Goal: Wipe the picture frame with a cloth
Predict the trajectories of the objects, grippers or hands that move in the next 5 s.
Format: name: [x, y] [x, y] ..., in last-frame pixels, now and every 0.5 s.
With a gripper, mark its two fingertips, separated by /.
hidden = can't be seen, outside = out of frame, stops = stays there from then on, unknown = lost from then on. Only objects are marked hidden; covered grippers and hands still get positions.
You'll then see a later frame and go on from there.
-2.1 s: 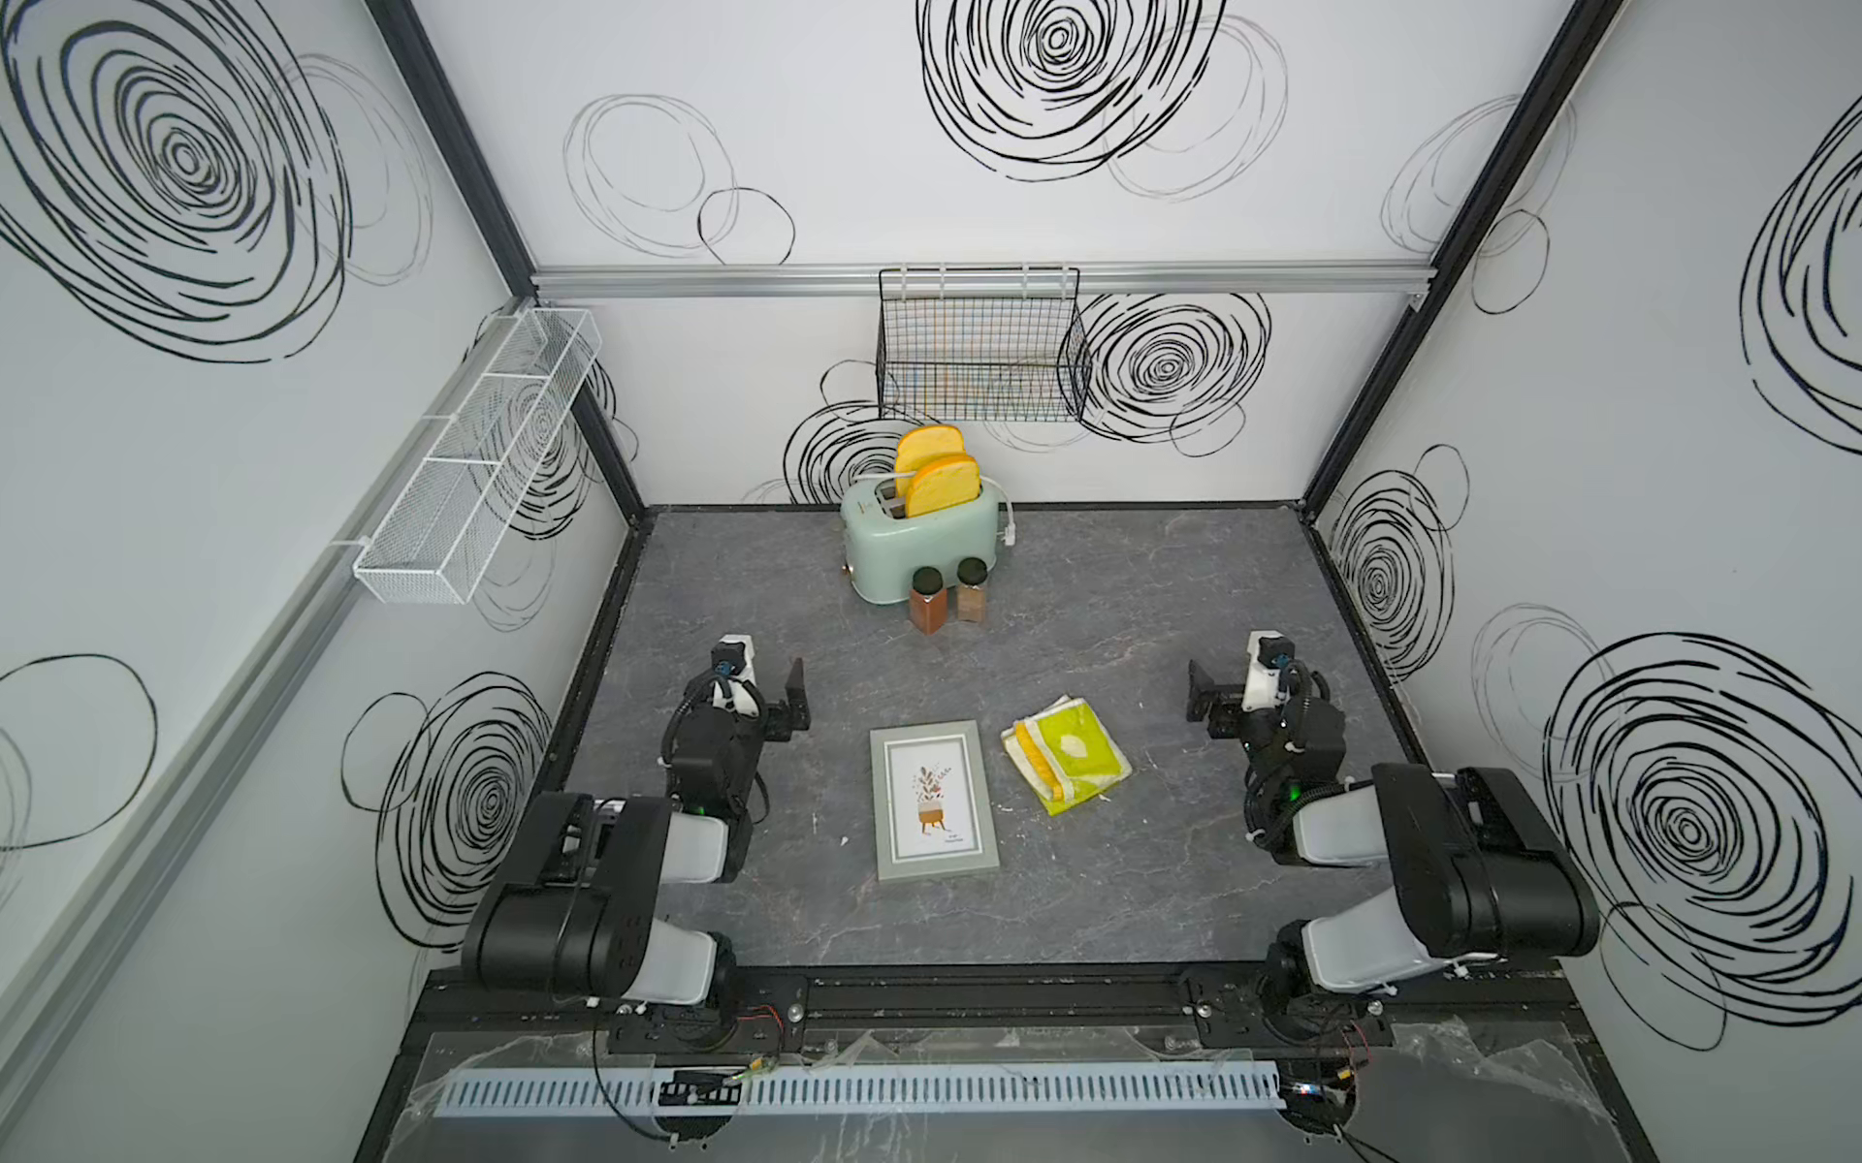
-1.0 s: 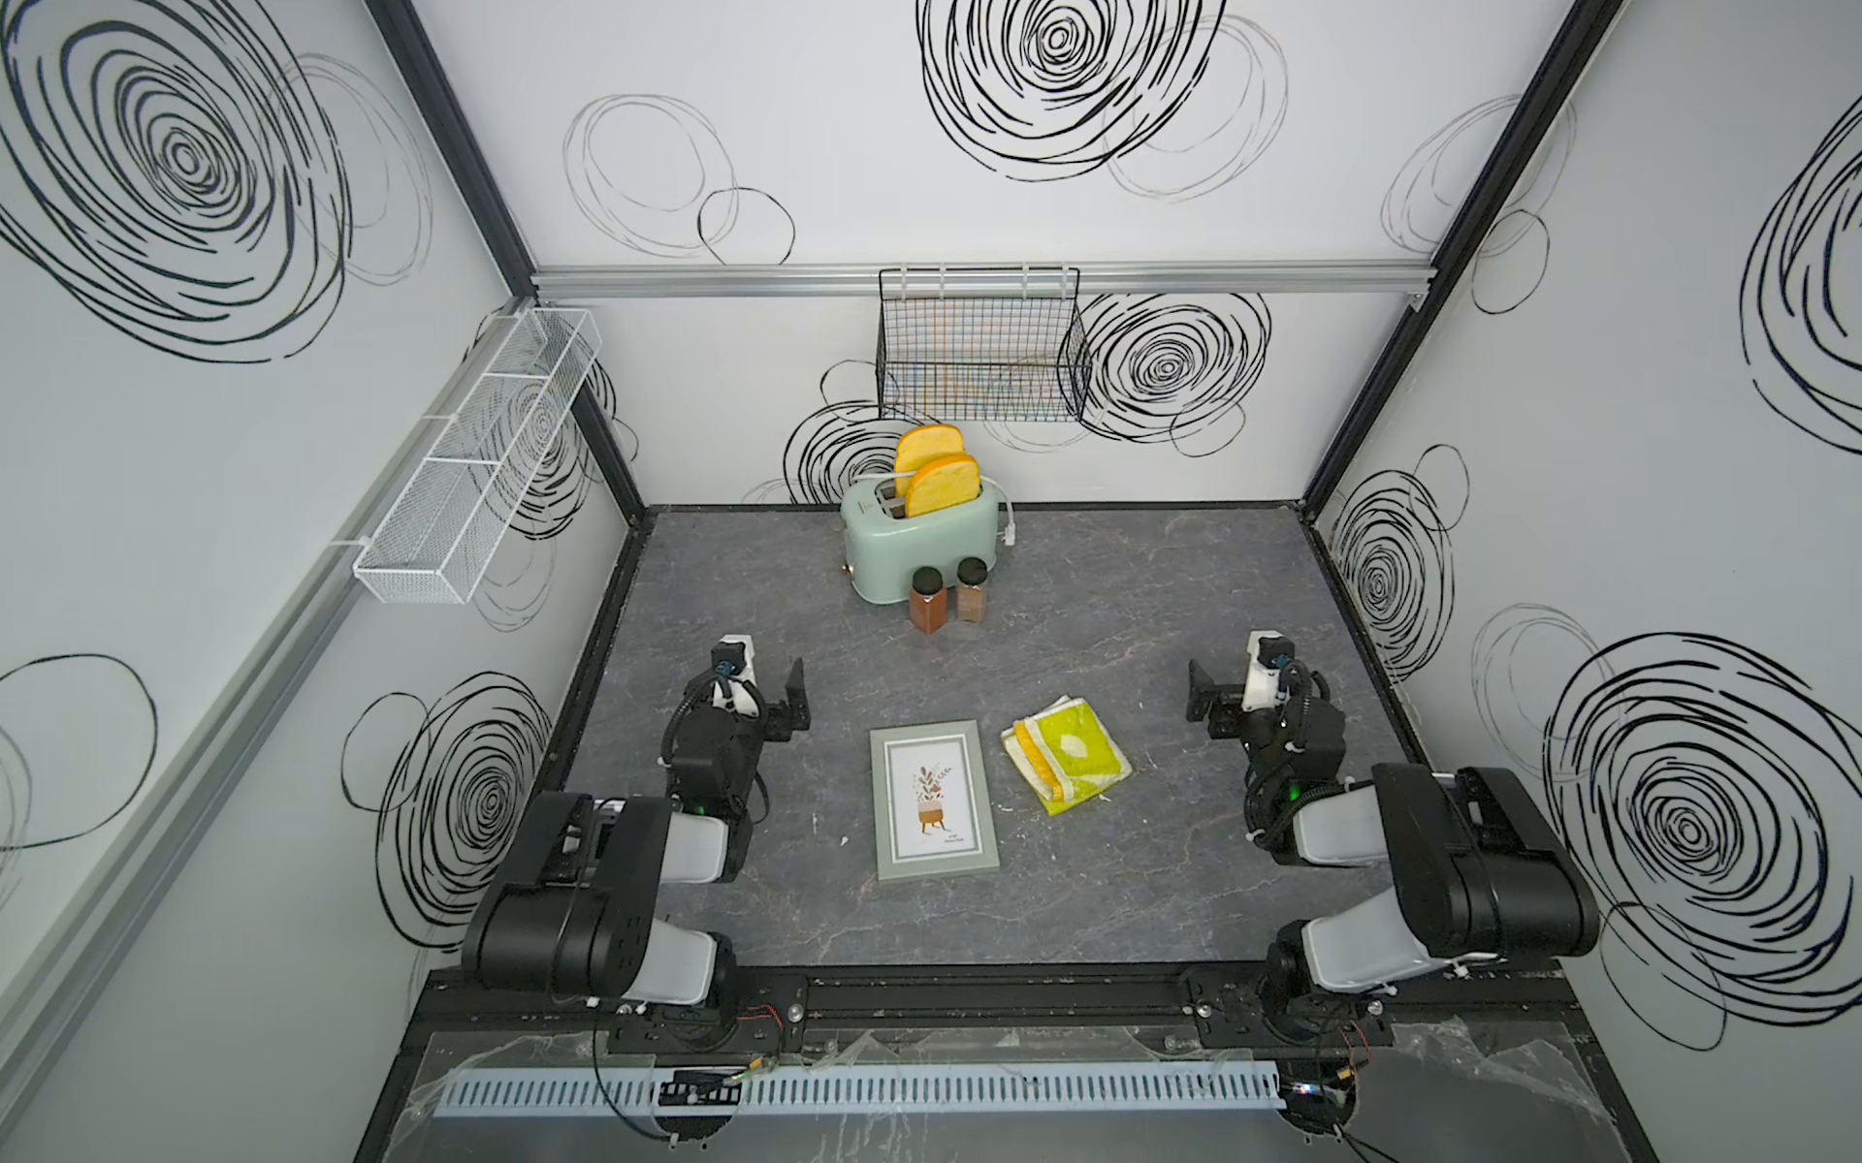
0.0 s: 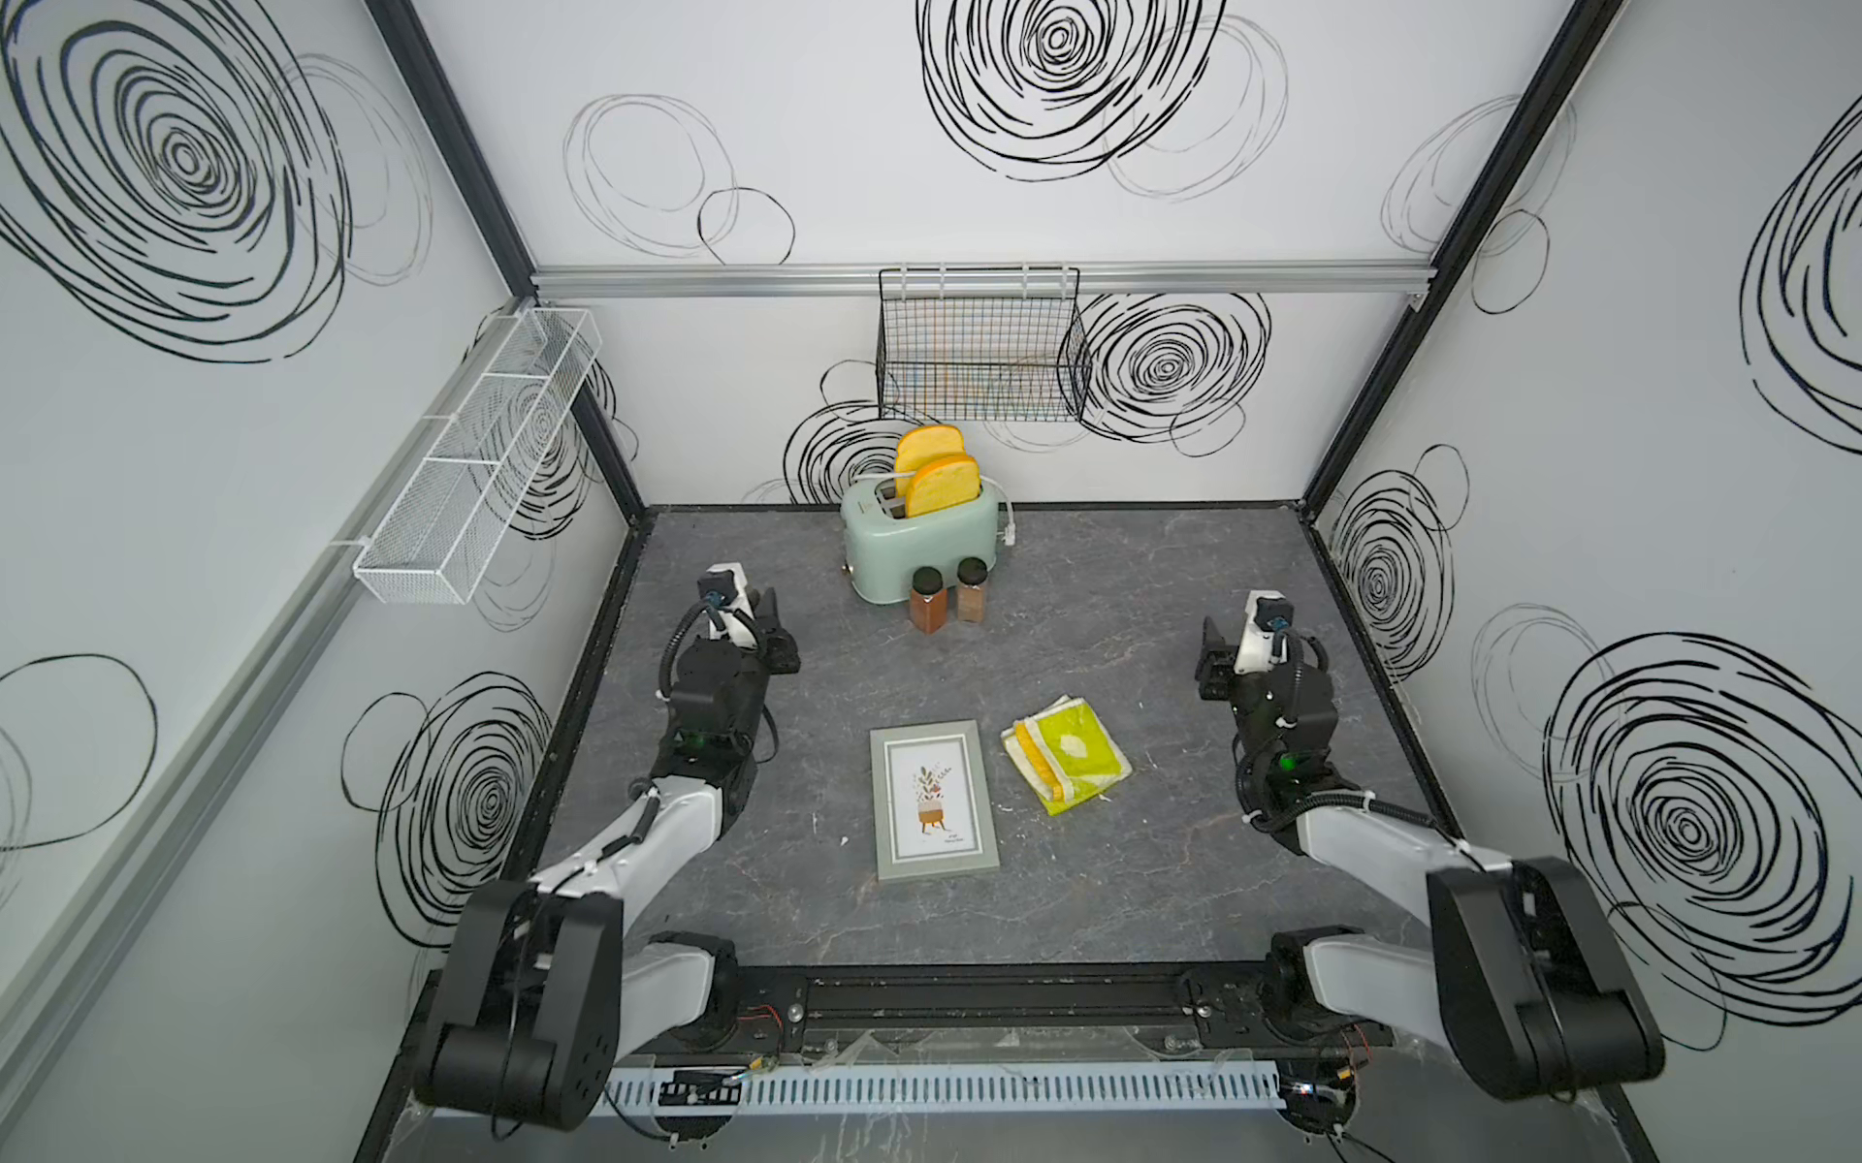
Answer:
yellow patterned cloth: [1065, 753] [1065, 753] [1065, 753] [1065, 753] [1065, 753] [1062, 750] [1059, 744] [1071, 736] [1044, 698] [995, 702] [947, 706]
left gripper: [704, 593]/[771, 587] [808, 688]/[840, 707] [879, 731]/[892, 765] [882, 732]/[895, 765] [873, 756]/[884, 791] [870, 765]/[879, 797] [861, 779]/[870, 808] [879, 797]/[884, 826] [893, 814]/[896, 840] stops
right gripper: [1207, 616]/[1277, 619] [1122, 702]/[1141, 674] [1069, 754]/[1056, 708] [1071, 762]/[1058, 717] [1076, 773]/[1065, 730] [1068, 776]/[1059, 736] [1068, 762]/[1062, 744] [1079, 747]/[1074, 730] [1053, 704]/[1047, 689] [1006, 706]/[1000, 693] [958, 709]/[952, 697]

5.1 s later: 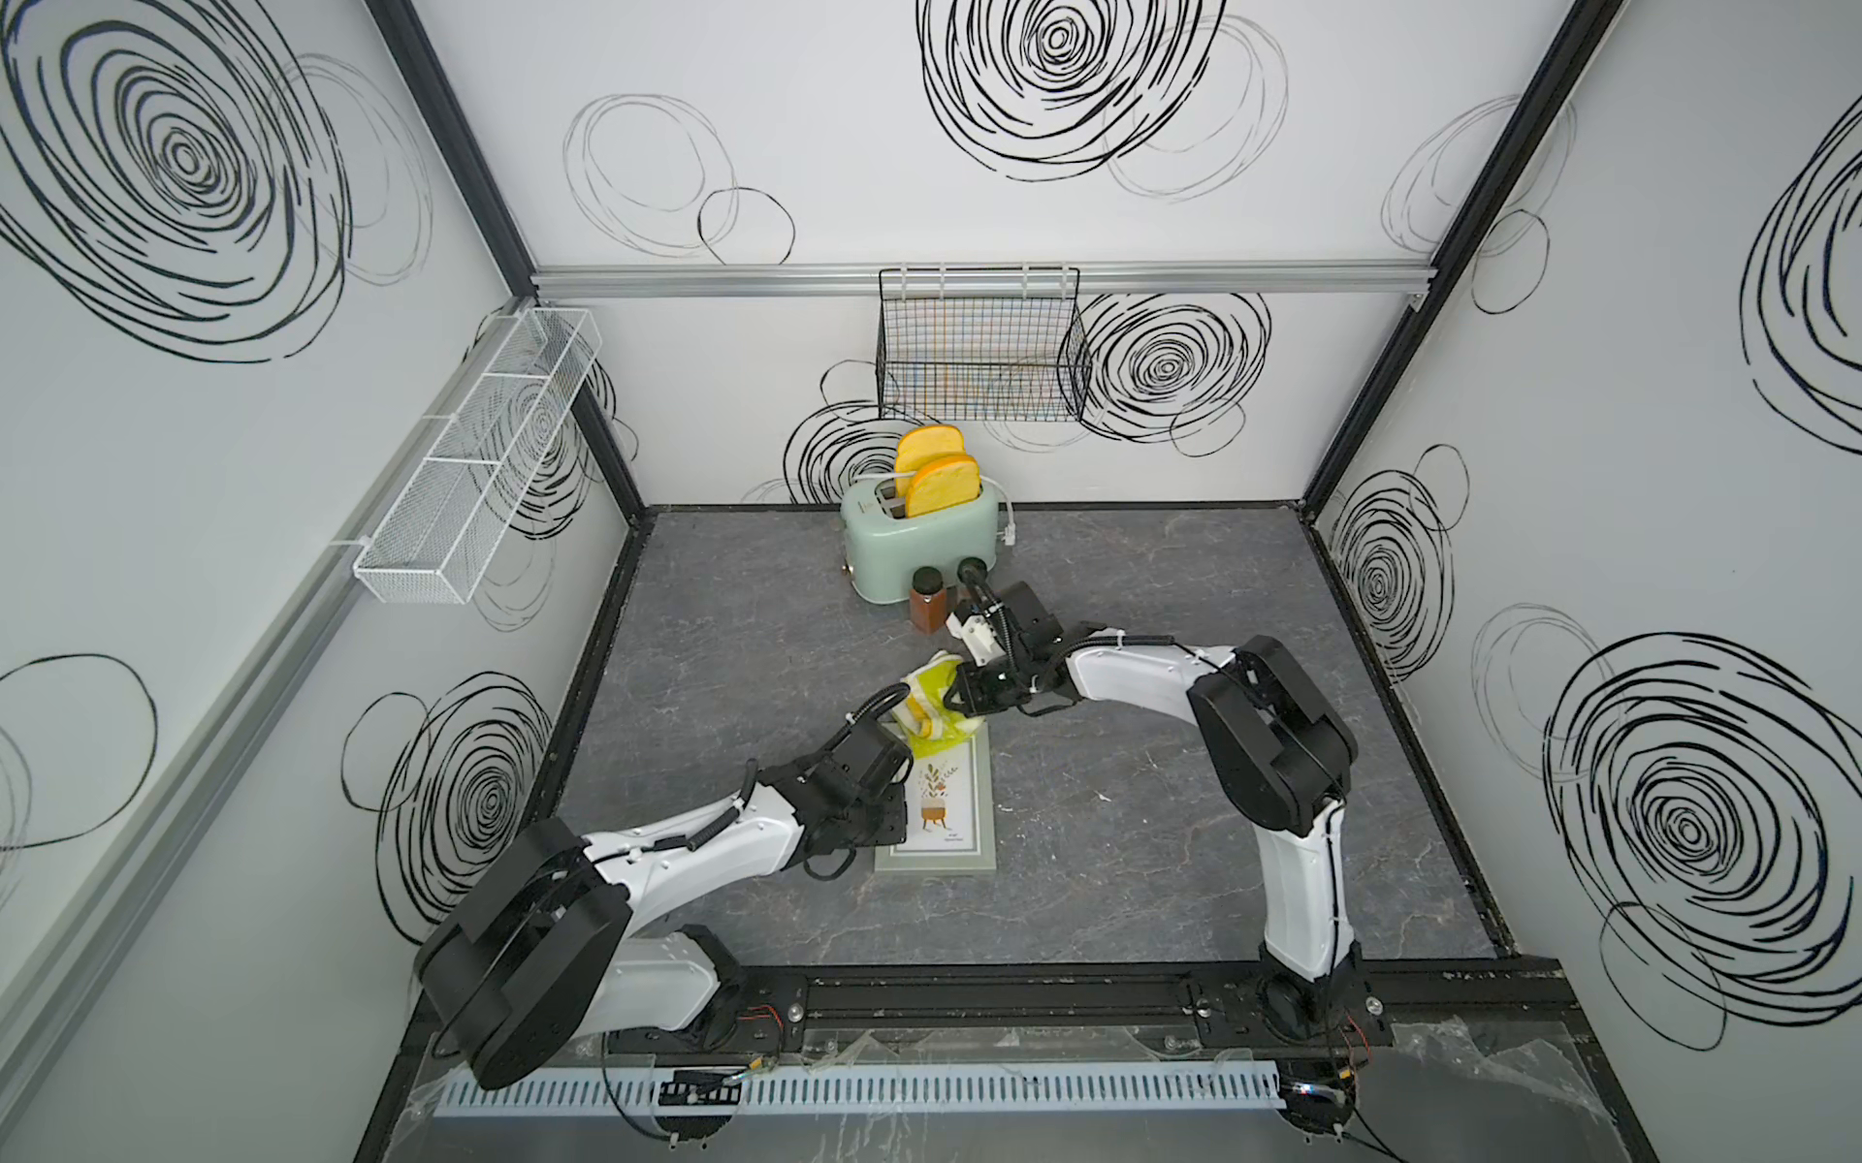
yellow patterned cloth: [937, 707] [968, 711] [988, 721] [1005, 731] [969, 748] [929, 751] [918, 745] [930, 747] [934, 759] [940, 773] [949, 788]
right gripper: [949, 709]/[943, 698] [982, 719]/[977, 705] [1000, 731]/[994, 716] [1013, 742]/[1007, 728] [971, 759]/[965, 745] [931, 762]/[925, 748] [923, 754]/[917, 740] [948, 751]/[942, 736] [952, 766]/[946, 752] [958, 782]/[952, 768] [966, 797]/[960, 782]

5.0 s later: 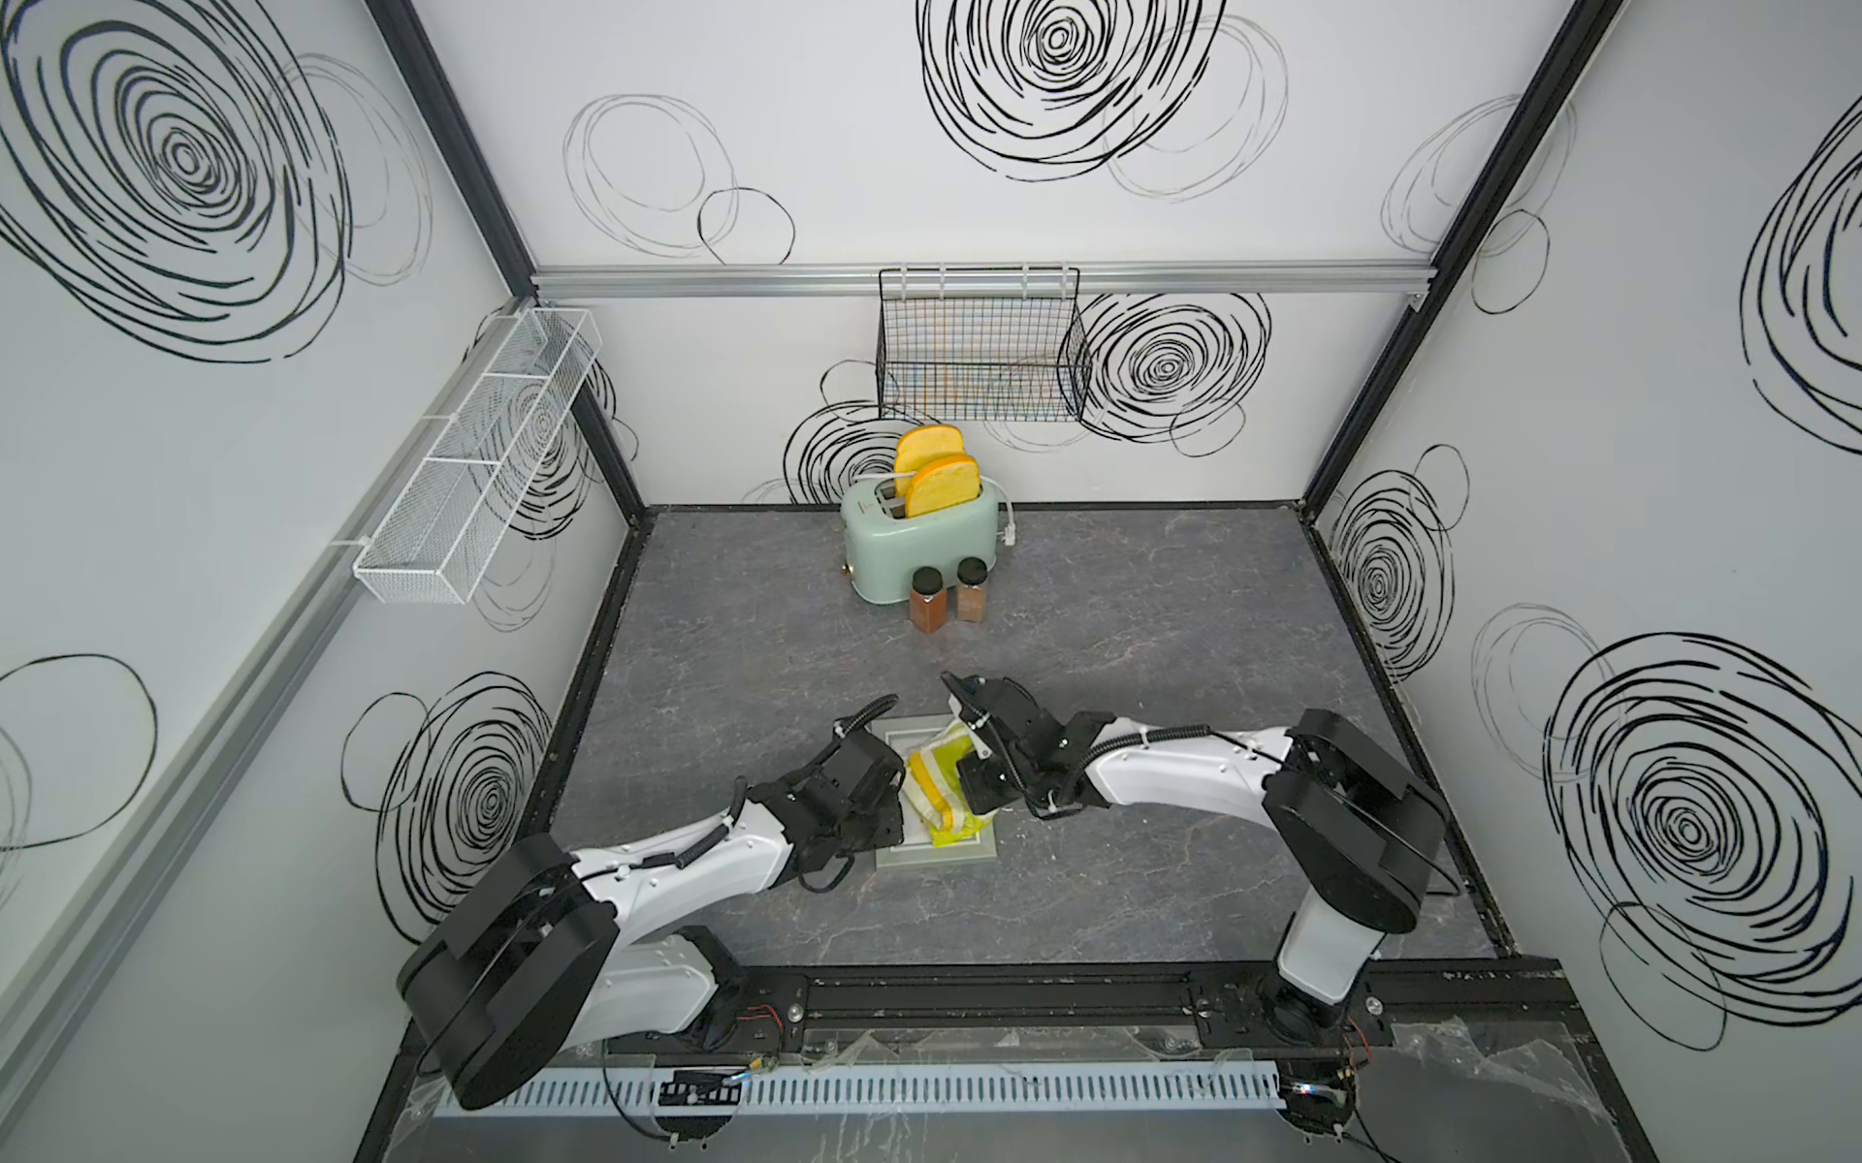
yellow patterned cloth: [949, 788] [944, 817] [943, 861] [971, 871] [1010, 884] [981, 872] [975, 800] [969, 727] [952, 727] [936, 727] [919, 727]
left gripper: [890, 820]/[890, 843] [890, 820]/[890, 843] [890, 820]/[890, 843] [890, 817]/[890, 840] [889, 815]/[888, 838] [892, 796]/[887, 821] [903, 757]/[893, 789] [913, 718]/[899, 756] stops
right gripper: [966, 797]/[960, 782] [959, 822]/[953, 807] [951, 864]/[946, 849] [986, 869]/[980, 854] [1018, 884]/[1013, 869] [984, 874]/[979, 859] [985, 805]/[981, 790] [986, 736]/[983, 721] [967, 740]/[961, 724] [947, 745]/[939, 727] [928, 750]/[916, 730]

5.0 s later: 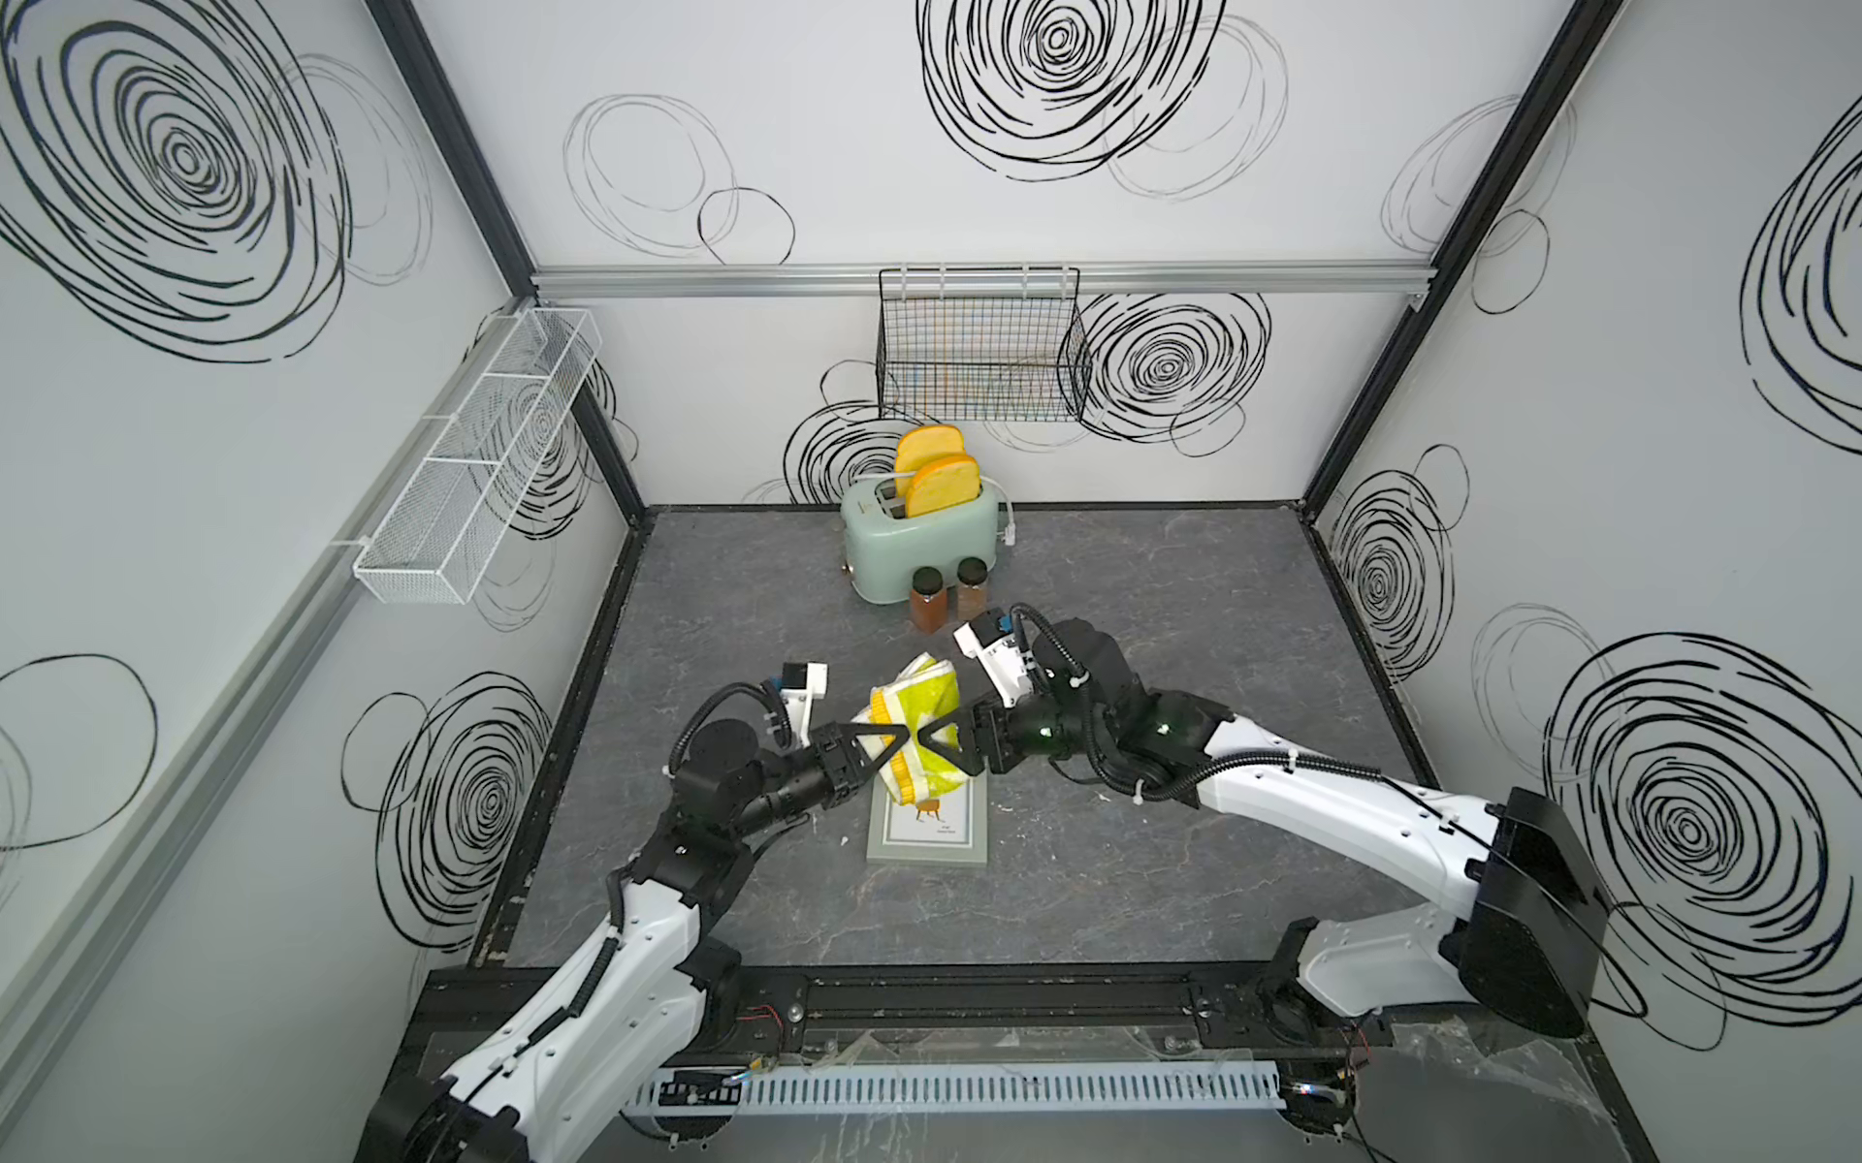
yellow patterned cloth: [919, 727] [836, 723] [813, 722] [828, 723] [854, 721] [919, 704] [911, 715] [897, 740] [884, 765] [898, 758] [920, 742]
left gripper: [908, 727]/[902, 741] [833, 723]/[835, 741] [814, 722]/[820, 741] [832, 723]/[838, 741] [860, 720]/[866, 738] [928, 701]/[934, 718] [908, 715]/[913, 730] [892, 742]/[898, 756] [876, 768]/[882, 783] [895, 762]/[901, 776] [923, 747]/[929, 762]
right gripper: [928, 750]/[916, 730] [970, 783]/[962, 759] [980, 797]/[974, 771] [969, 799]/[963, 772] stops

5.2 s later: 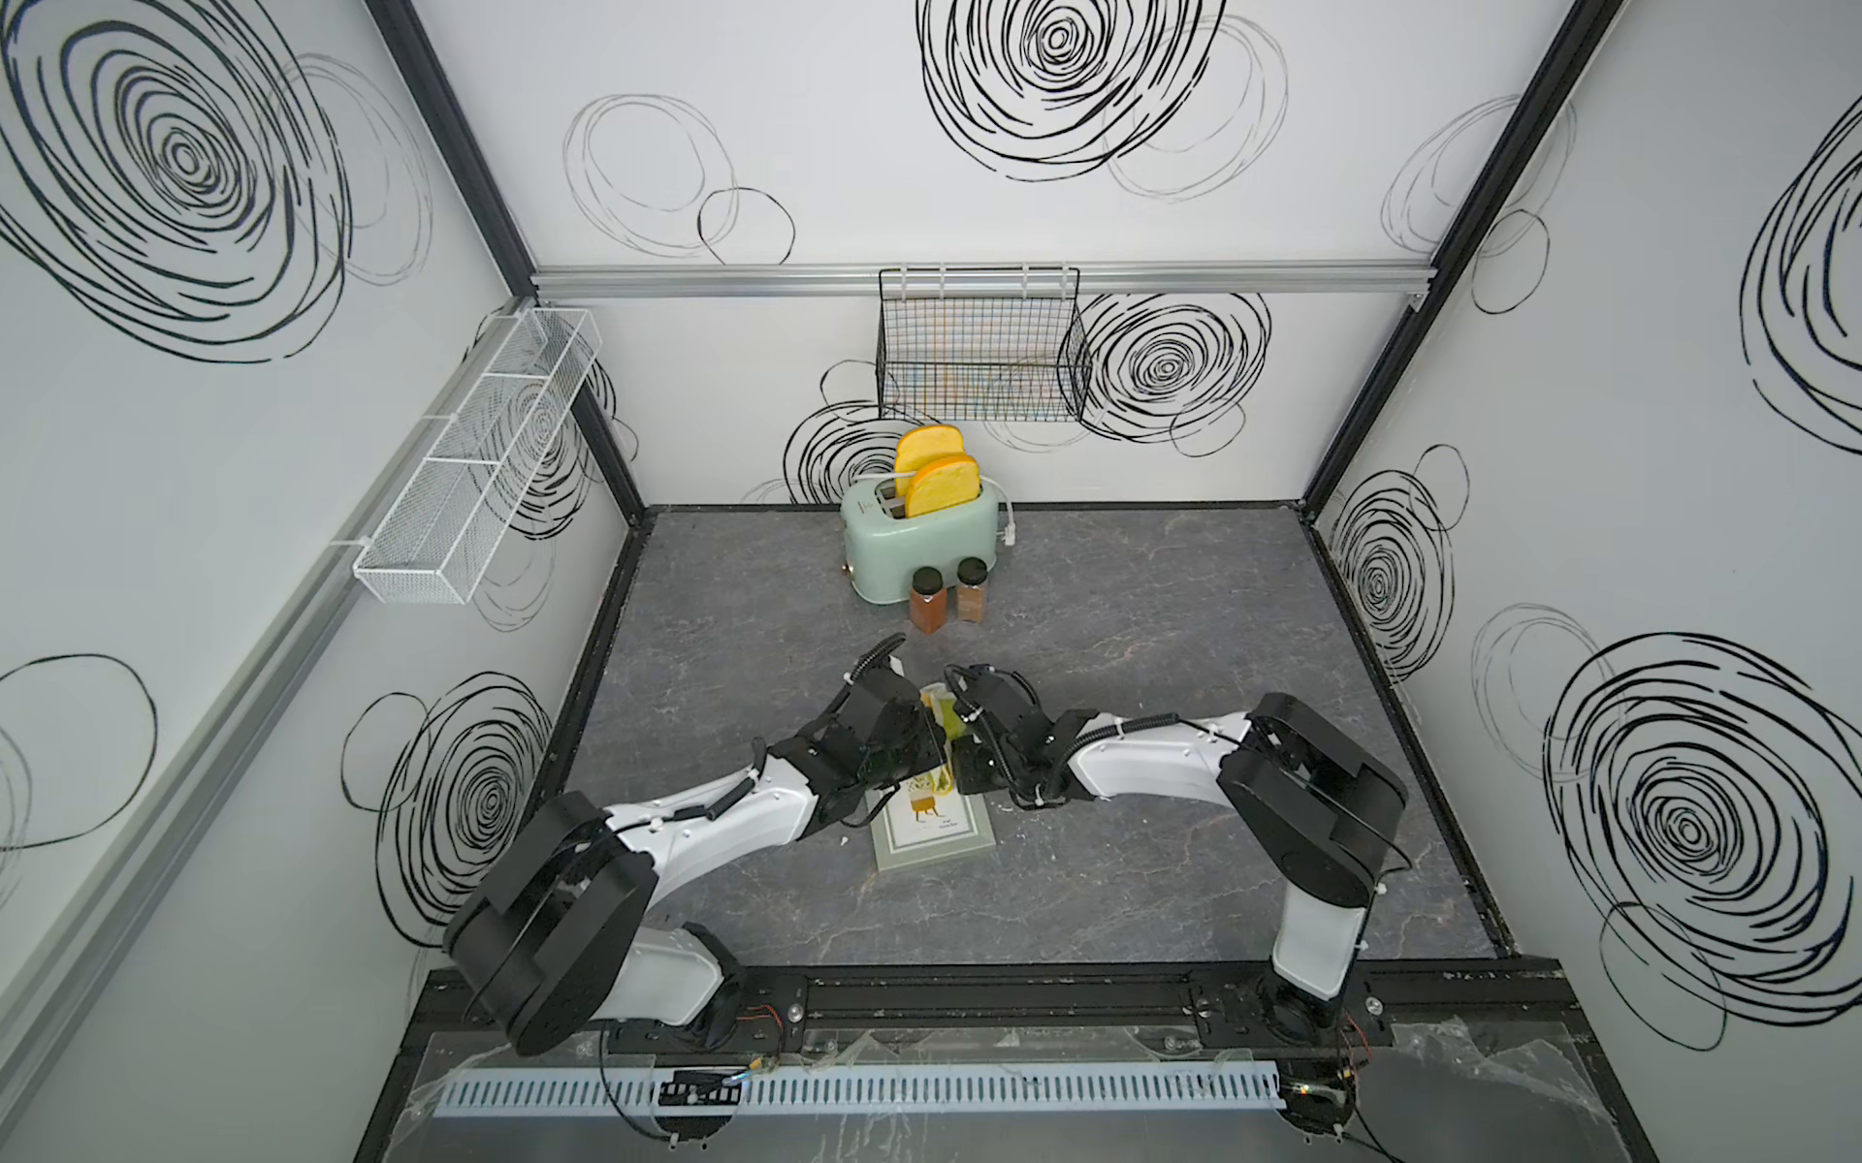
yellow patterned cloth: [928, 736] [892, 739] [894, 737] [930, 757] [928, 807] [928, 832] [958, 837] [903, 821] [855, 824] [879, 865] [922, 900]
left gripper: [934, 741]/[940, 756] [888, 749]/[894, 763] [891, 747]/[897, 762] [926, 766]/[932, 782] [909, 817]/[915, 834] [905, 839]/[911, 854] [935, 836]/[941, 851] [880, 825]/[883, 840] [836, 832]/[839, 847] [867, 864]/[870, 878] [919, 887]/[922, 901]

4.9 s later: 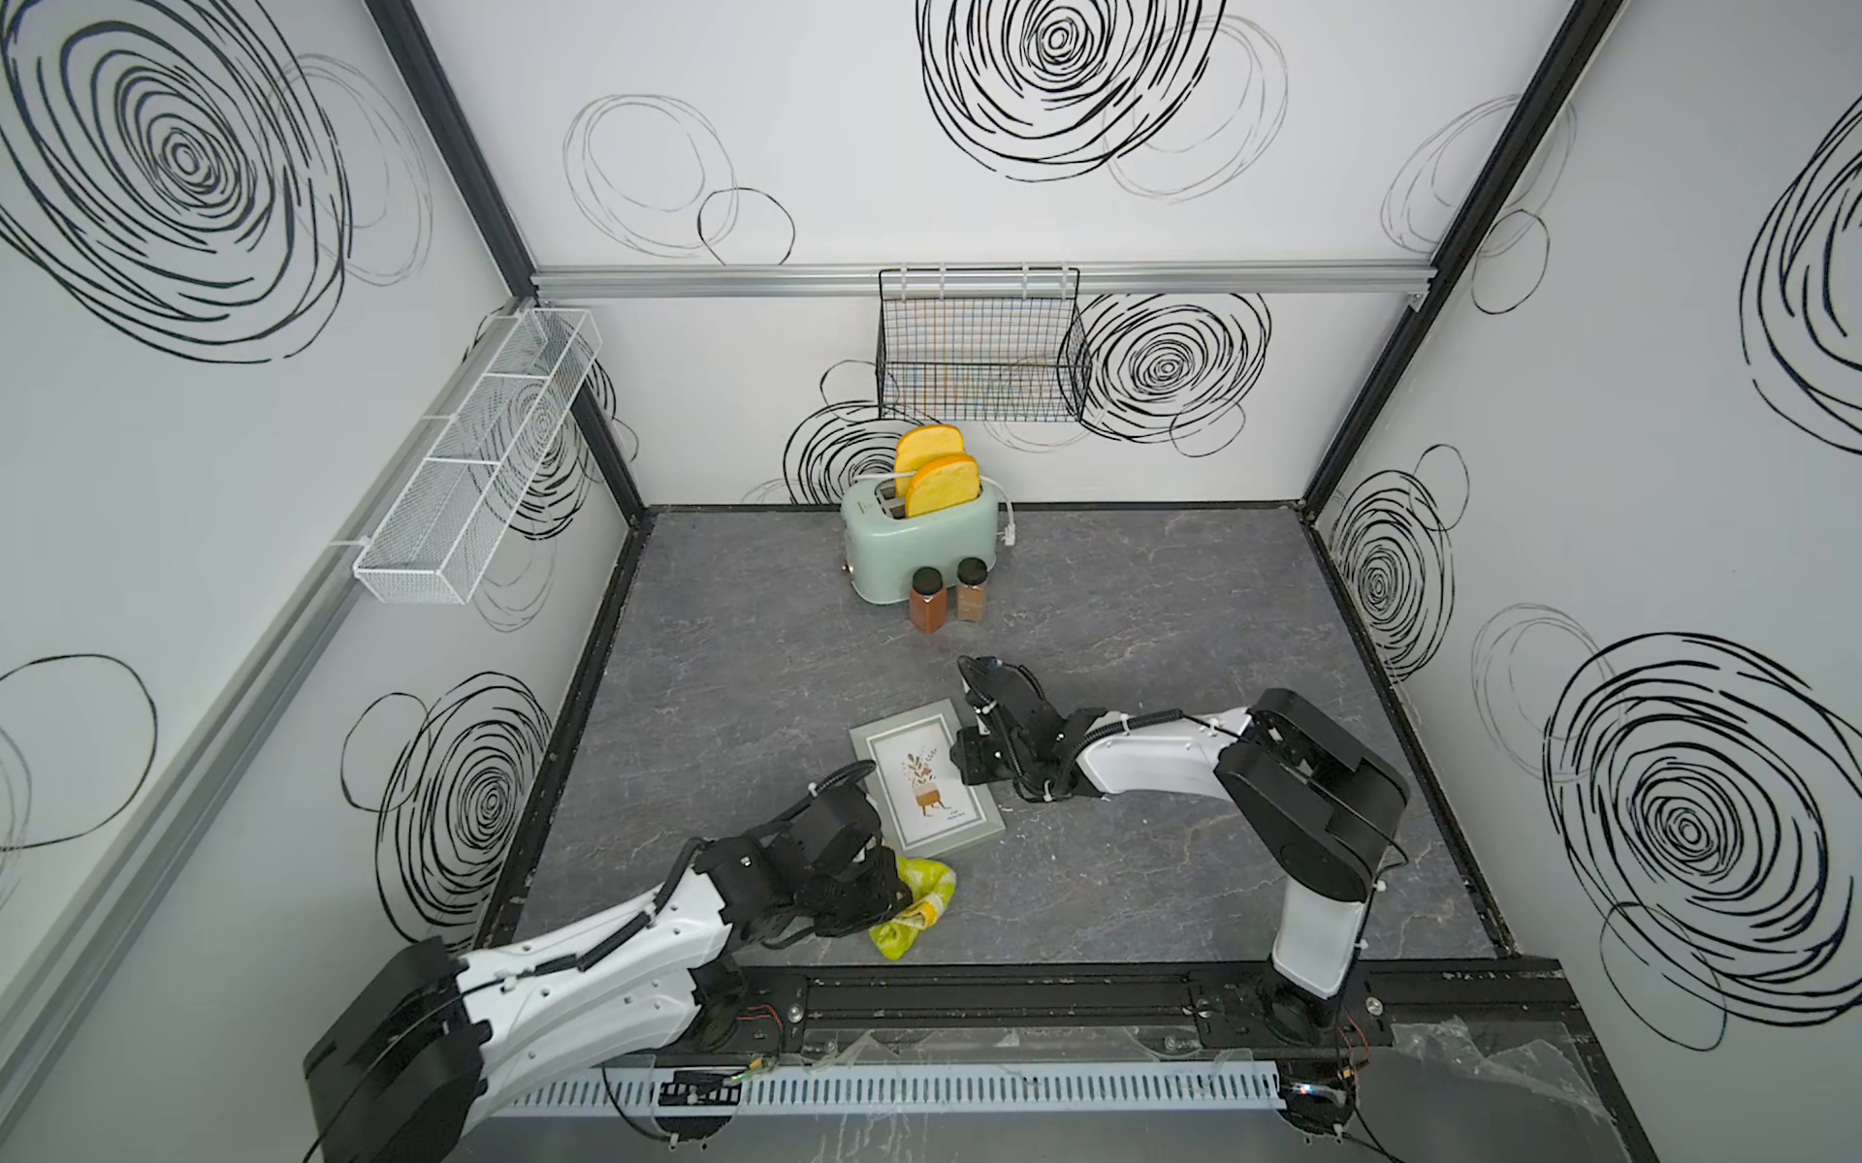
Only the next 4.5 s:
yellow patterned cloth: [911, 904] [955, 878] [991, 858] [949, 803] [878, 753] [850, 768] stops
left gripper: [905, 893]/[908, 907] [953, 864]/[956, 878] [987, 840]/[990, 854] [940, 788]/[941, 804] [875, 750]/[878, 766] [860, 767]/[866, 782] [862, 743]/[877, 774] [866, 690]/[892, 741] [874, 680]/[901, 727] [881, 670]/[910, 712]
right gripper: [966, 785]/[957, 759] [973, 776]/[965, 750] [982, 773]/[973, 747] [986, 770]/[978, 744] [992, 776]/[983, 750] [990, 777]/[981, 751] [1003, 769]/[996, 730] [1021, 759]/[1017, 706] [1008, 760]/[998, 716] [994, 761]/[979, 726]

